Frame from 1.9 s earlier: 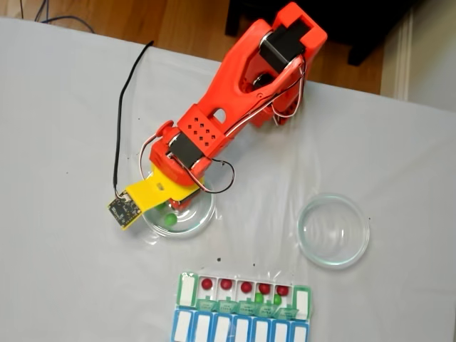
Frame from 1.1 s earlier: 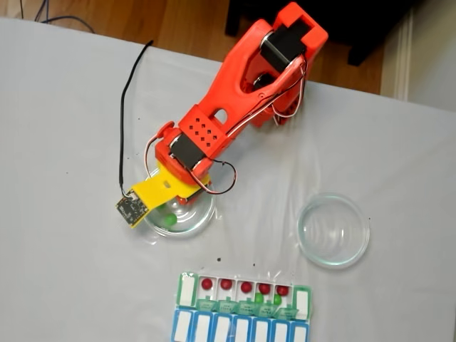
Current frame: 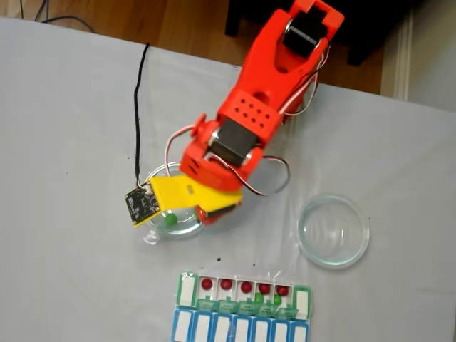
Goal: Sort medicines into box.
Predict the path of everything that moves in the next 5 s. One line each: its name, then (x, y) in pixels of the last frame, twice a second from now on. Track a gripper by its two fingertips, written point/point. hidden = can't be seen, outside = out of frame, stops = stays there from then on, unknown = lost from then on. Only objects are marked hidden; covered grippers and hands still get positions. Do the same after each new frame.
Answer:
red robot gripper: (203, 221)/(198, 210) (226, 262)/(224, 251) (246, 296)/(245, 284) (248, 304)/(245, 285) (250, 313)/(245, 286) (246, 300)/(241, 272) (233, 255)/(230, 237) (202, 201)/(203, 188) (182, 183)/(186, 169) (173, 196)/(180, 180) (167, 214)/(174, 195)

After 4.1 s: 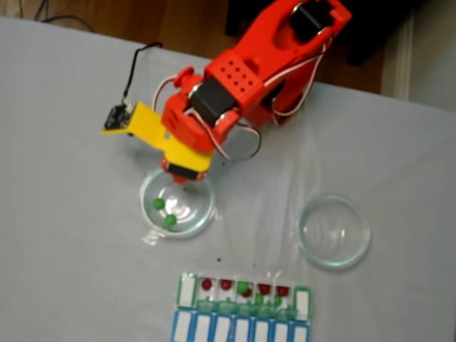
red robot gripper: (179, 182)/(184, 167) (172, 200)/(178, 183) (165, 218)/(173, 198) (164, 226)/(172, 205) (167, 228)/(175, 207) (169, 229)/(175, 206) (166, 227)/(172, 203) (162, 222)/(171, 200) stops

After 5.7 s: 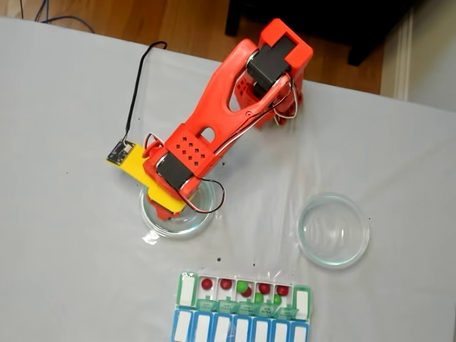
red robot gripper: (162, 219)/(172, 203) (164, 221)/(172, 204) (165, 222)/(172, 204) (167, 223)/(173, 205) (167, 227)/(172, 206) (166, 225)/(172, 204) (166, 223)/(171, 203) (165, 221)/(171, 203) (166, 221)/(171, 203) (167, 219)/(171, 205) (172, 218)/(176, 206)

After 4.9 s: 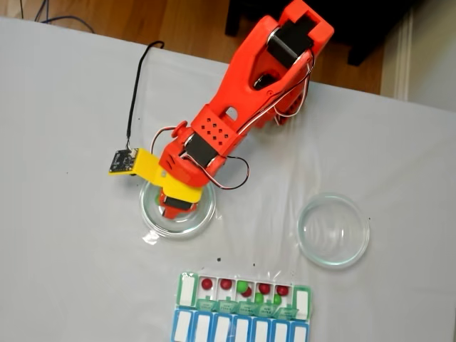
red robot gripper: (169, 217)/(172, 206) (181, 223)/(183, 211) (180, 246)/(183, 233) (216, 286)/(217, 275) (222, 297)/(223, 286) (223, 304)/(224, 292) (223, 304)/(224, 293) (221, 301)/(222, 289) (223, 303)/(223, 290) (225, 308)/(225, 292) (228, 312)/(226, 293)

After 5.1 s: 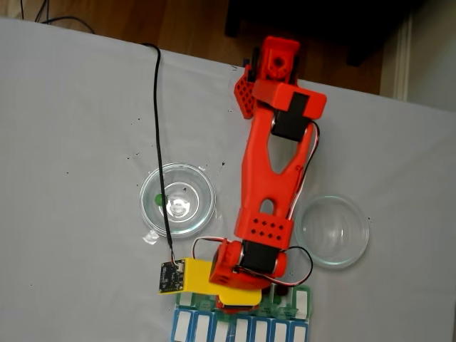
red robot gripper: (228, 313)/(227, 294) (228, 314)/(227, 294) (227, 308)/(226, 288) (222, 276)/(222, 259) (207, 231)/(208, 217) (182, 190)/(185, 177) (171, 182)/(175, 170) (169, 183)/(175, 171) (168, 202)/(174, 188) (160, 202)/(167, 189) (157, 212)/(165, 192)

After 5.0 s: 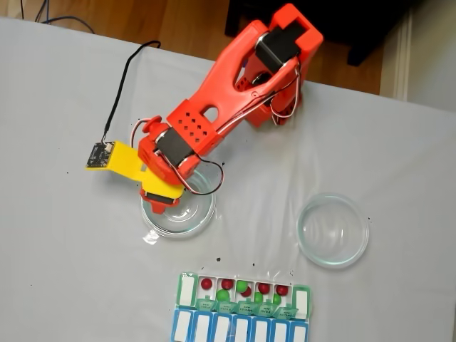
red robot gripper: (157, 212)/(165, 192) (154, 214)/(161, 194) (156, 214)/(162, 195) (155, 214)/(162, 195) (160, 213)/(165, 196) (163, 212)/(167, 197) (168, 212)/(171, 198) (172, 210)/(175, 199) (186, 240)/(187, 229) (200, 270)/(199, 259) (208, 289)/(207, 277)

